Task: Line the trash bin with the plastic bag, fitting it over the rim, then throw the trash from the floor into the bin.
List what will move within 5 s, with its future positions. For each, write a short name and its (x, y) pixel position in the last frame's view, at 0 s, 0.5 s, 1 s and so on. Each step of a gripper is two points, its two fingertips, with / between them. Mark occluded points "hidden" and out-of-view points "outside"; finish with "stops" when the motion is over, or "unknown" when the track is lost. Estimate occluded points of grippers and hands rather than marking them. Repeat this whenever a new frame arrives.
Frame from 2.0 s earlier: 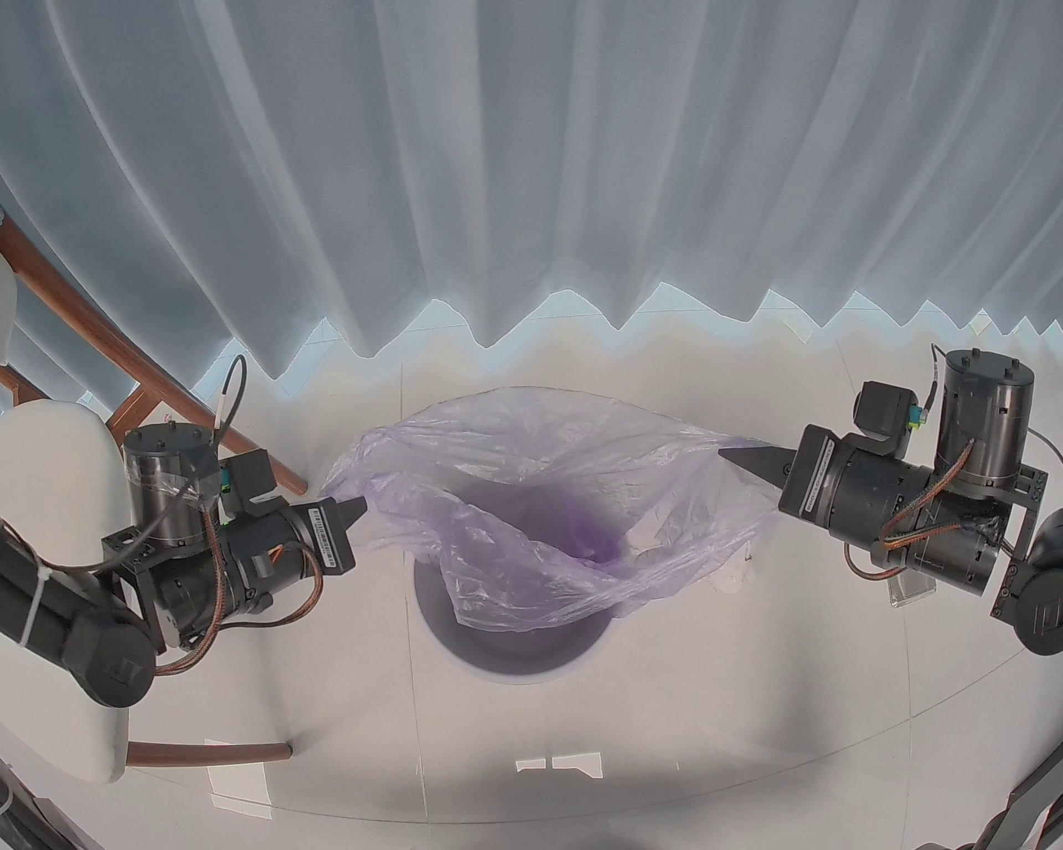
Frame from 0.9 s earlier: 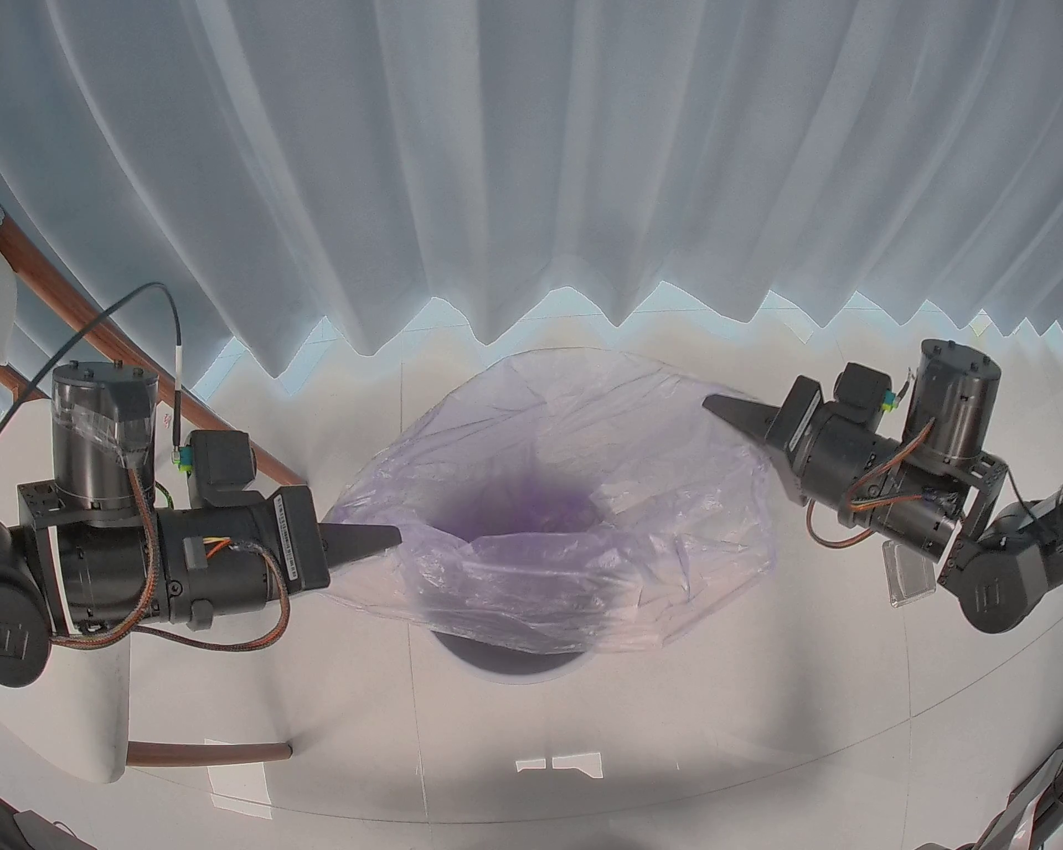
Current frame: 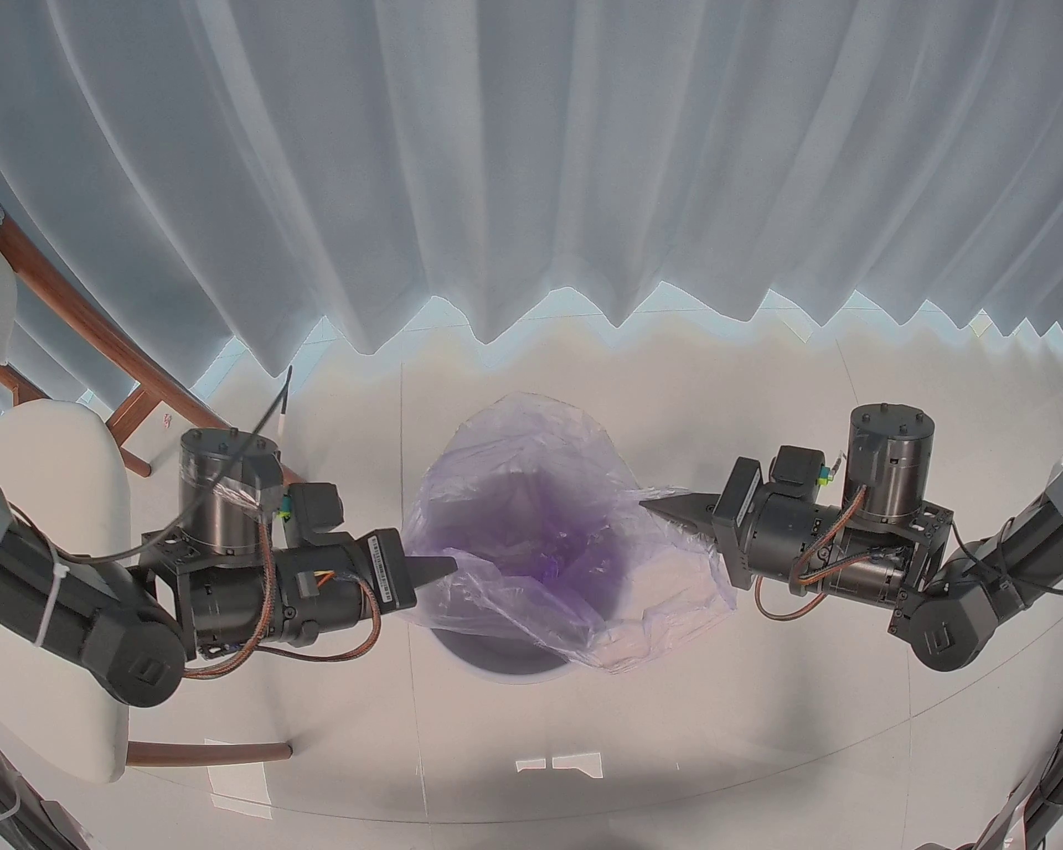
purple plastic bag: (553, 541) (551, 556) (546, 569) (538, 596) (535, 596) (535, 606) (535, 617) (532, 610) (527, 591) (525, 594) (527, 602)
robot's left gripper: (451, 569)/(455, 568) (457, 583)/(461, 581) (453, 609)/(457, 608) (438, 655)/(441, 654) (424, 634)/(428, 632) (424, 664)/(428, 663) (426, 646)/(430, 645) (406, 620)/(409, 619) (377, 620)/(416, 609) (335, 594)/(410, 584) (323, 584)/(401, 585)
robot's right gripper: (647, 507)/(649, 510) (629, 527)/(631, 530) (622, 555)/(625, 558) (625, 586)/(627, 588) (627, 595)/(629, 597) (617, 623)/(620, 625) (626, 619)/(629, 620) (651, 562)/(654, 563) (637, 547)/(674, 570) (621, 577)/(680, 589) (618, 578)/(688, 568)

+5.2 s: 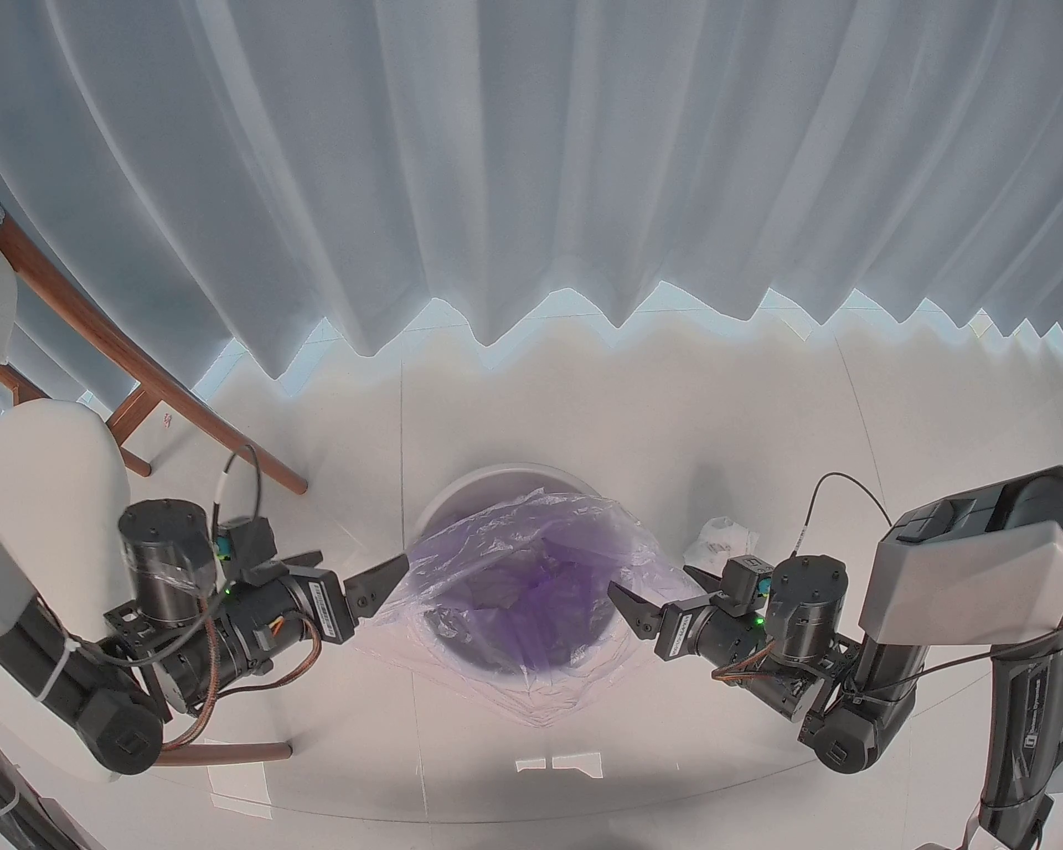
purple plastic bag: (528, 604) (525, 604) (525, 604) (527, 604) (528, 604) (525, 590) (524, 573) (527, 561) stops
robot's left gripper: (323, 553)/(405, 559) (335, 404)/(401, 372) (359, 470)/(449, 520) (406, 487)/(483, 548) (422, 519)/(493, 578) (388, 490)/(457, 539) (398, 427)/(471, 470) (385, 408)/(457, 444) (388, 414)/(459, 441) (396, 414)/(467, 441) (399, 416)/(471, 444)
robot's right gripper: (616, 590)/(687, 576) (616, 587)/(688, 572) (615, 570)/(688, 556) (612, 551)/(686, 539) (610, 551)/(684, 540) (613, 527)/(686, 520) (611, 489)/(684, 484) (631, 454)/(699, 448) (632, 433)/(697, 426) (620, 526)/(684, 499) (619, 499)/(681, 476)

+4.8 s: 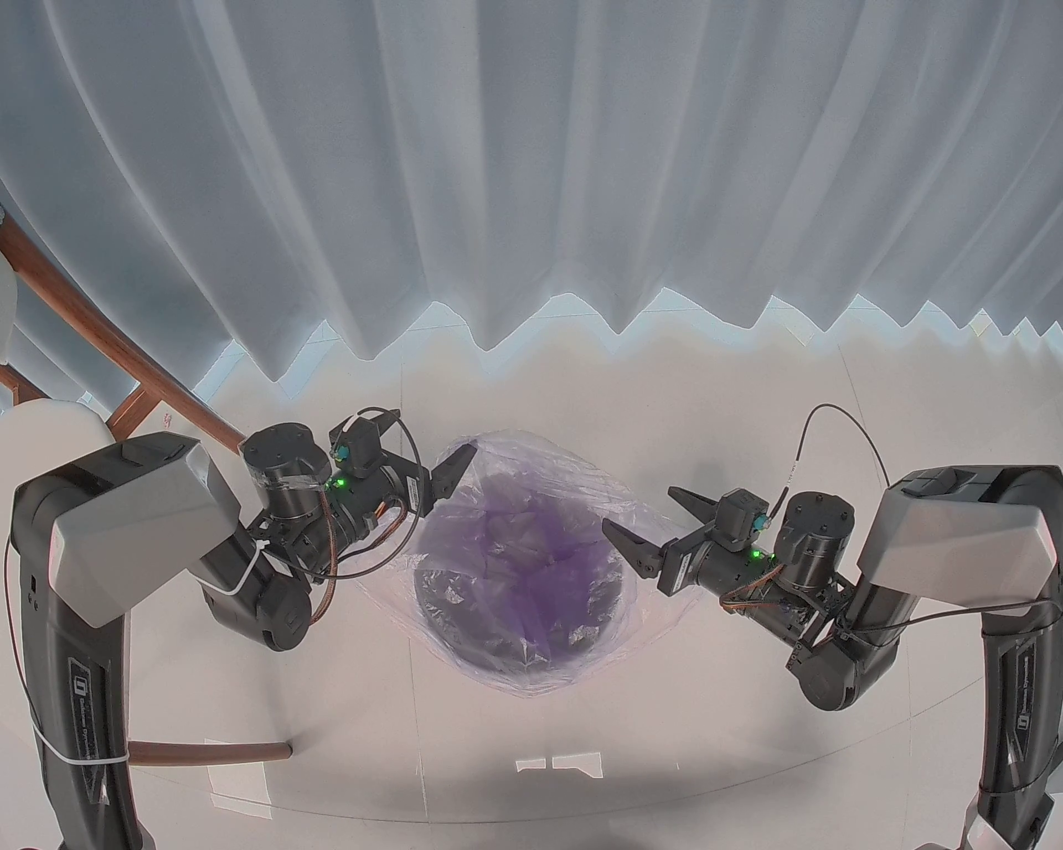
purple plastic bag: (523, 563) (521, 562) (519, 560) (520, 564) (523, 574) (520, 574) (520, 574) (520, 574) (522, 530) (523, 509) (523, 506)
round white trash bin: (517, 574) (517, 572) (518, 569) (521, 571) (527, 578) (527, 578) (527, 578) (527, 578) (528, 535) (528, 515) (528, 513)
robot's left gripper: (399, 415)/(472, 443) (400, 424)/(470, 443) (380, 458)/(441, 465) (391, 486)/(447, 484) (371, 510)/(426, 502) (344, 526)/(403, 505) (354, 455)/(419, 429) (376, 407)/(451, 376) (398, 533)/(478, 530) (424, 582)/(482, 540) (456, 609)/(499, 560)
robot's right gripper: (610, 525)/(674, 497) (631, 471)/(690, 459) (634, 464)/(690, 460) (629, 488)/(683, 483) (634, 499)/(687, 494) (654, 501)/(704, 510) (661, 524)/(706, 541) (653, 537)/(705, 557) (664, 524)/(714, 558) (671, 507)/(717, 548) (671, 498)/(716, 539)

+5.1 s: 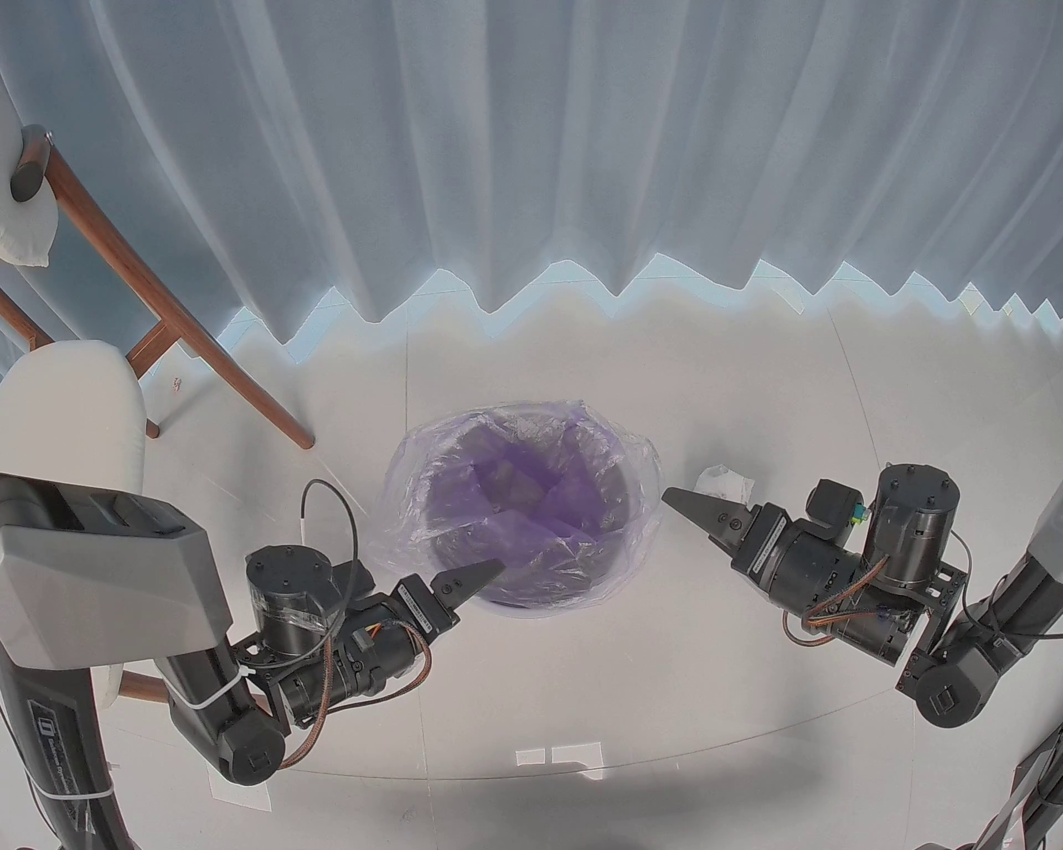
robot's left gripper: (457, 616)/(500, 568) (471, 615)/(506, 560) (480, 595)/(508, 534) (486, 585)/(510, 522) (499, 560)/(501, 557) (494, 596)/(496, 594) (481, 625)/(483, 622) (480, 646)/(482, 643) (475, 640)/(477, 638) (437, 669)/(484, 634) (404, 651)/(447, 611)

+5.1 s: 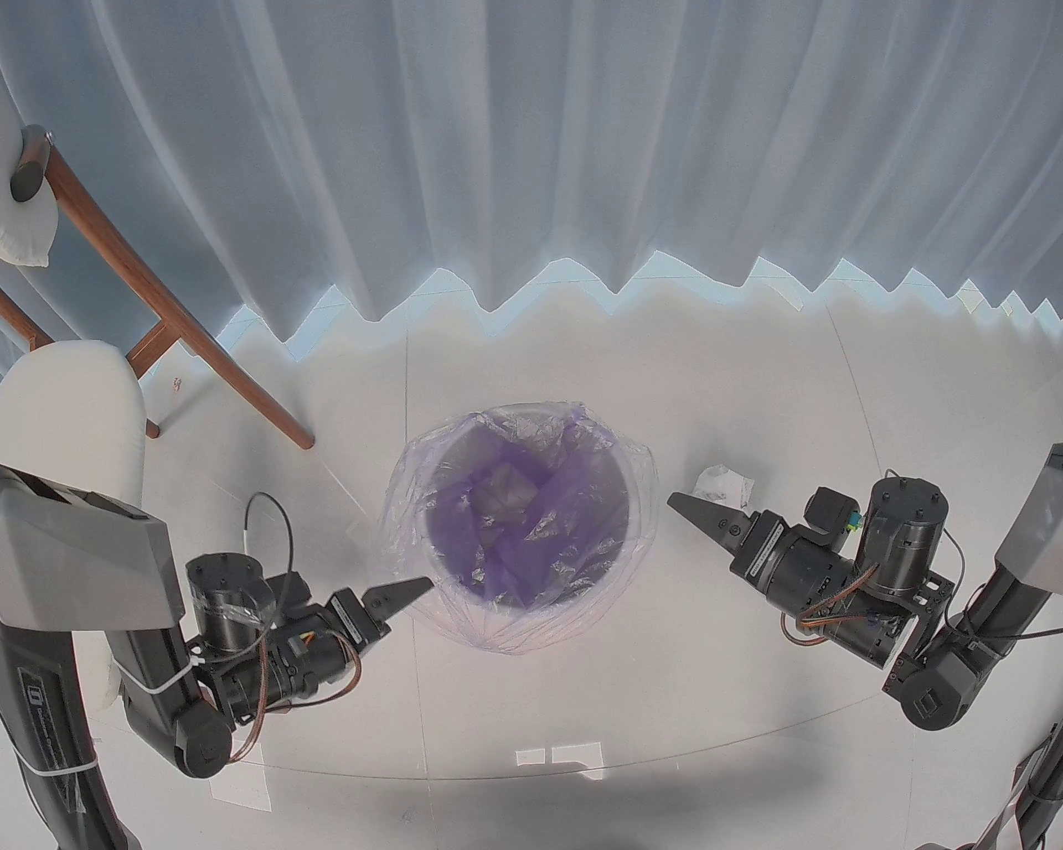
robot's left gripper: (388, 627)/(427, 585) (376, 603)/(413, 560) (373, 627)/(416, 589) (375, 611)/(421, 572) (380, 611)/(412, 564) stops
robot's right gripper: (676, 504)/(719, 541) (675, 507)/(719, 543) (674, 507)/(718, 543) (684, 515)/(729, 550) (686, 544)/(728, 574) (664, 564)/(707, 591) (654, 542)/(697, 569) (643, 521)/(687, 549) (625, 525)/(671, 552) (642, 533)/(692, 554) (667, 557)/(715, 583)

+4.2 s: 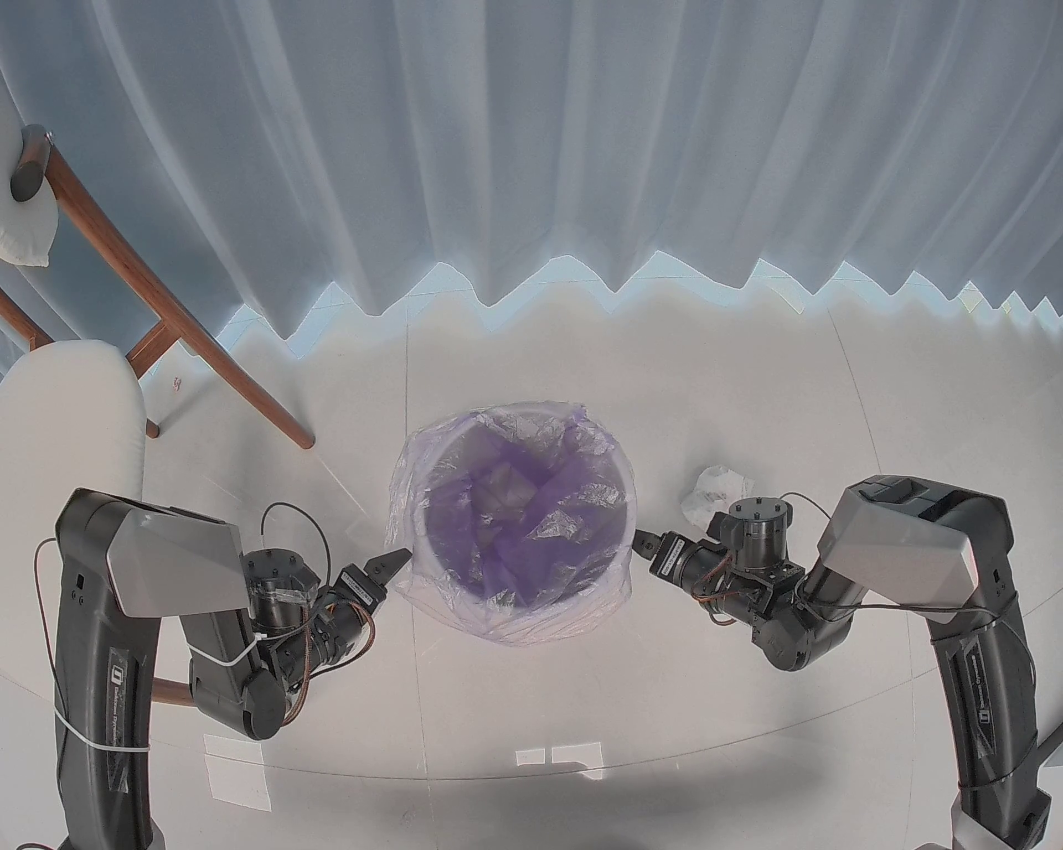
robot's right gripper: (623, 534)/(672, 558) (663, 536)/(713, 557) (664, 565)/(710, 590) (607, 606)/(654, 629) (587, 560)/(632, 584) (579, 563)/(623, 588) (575, 553)/(618, 580) (589, 543)/(630, 575) (608, 552)/(622, 563) (622, 587)/(624, 589) (628, 615)/(630, 616)

